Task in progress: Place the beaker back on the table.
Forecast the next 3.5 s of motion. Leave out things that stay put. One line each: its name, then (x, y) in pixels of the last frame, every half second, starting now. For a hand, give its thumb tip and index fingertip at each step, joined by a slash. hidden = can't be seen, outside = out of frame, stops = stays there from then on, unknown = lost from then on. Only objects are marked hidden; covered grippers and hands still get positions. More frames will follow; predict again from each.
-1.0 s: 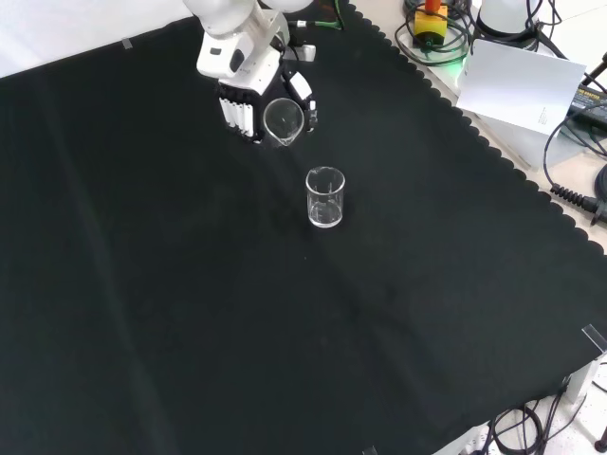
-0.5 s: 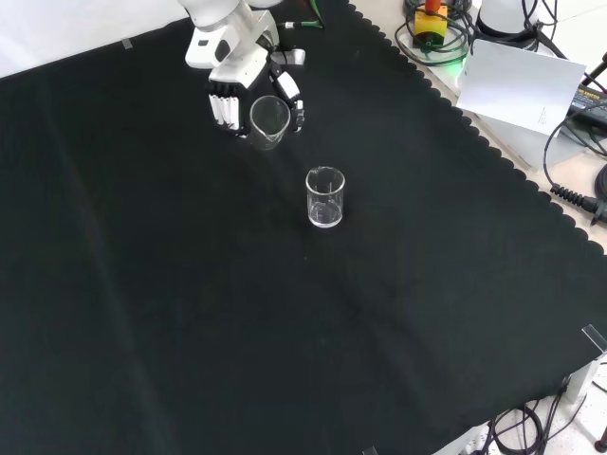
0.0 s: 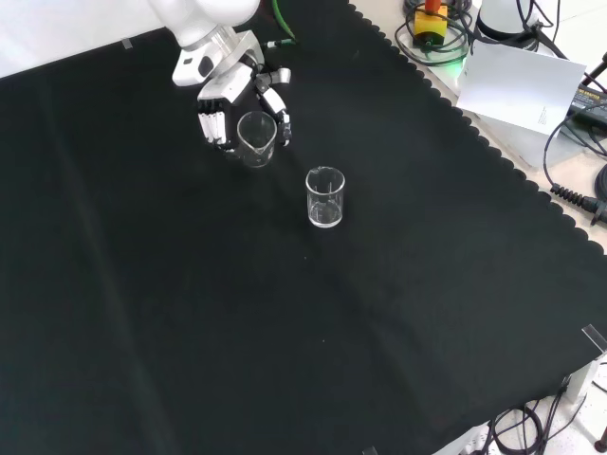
clear glass beaker: (256, 140) (255, 159) (258, 166) (256, 170) (252, 173) (249, 174) (245, 176) (242, 179)
white robot hand: (285, 144)/(234, 152) (282, 161)/(233, 172) (285, 166)/(236, 177) (283, 171)/(234, 182) (278, 175)/(230, 184) (276, 176)/(225, 183) (274, 172)/(214, 173) (272, 169)/(204, 164)

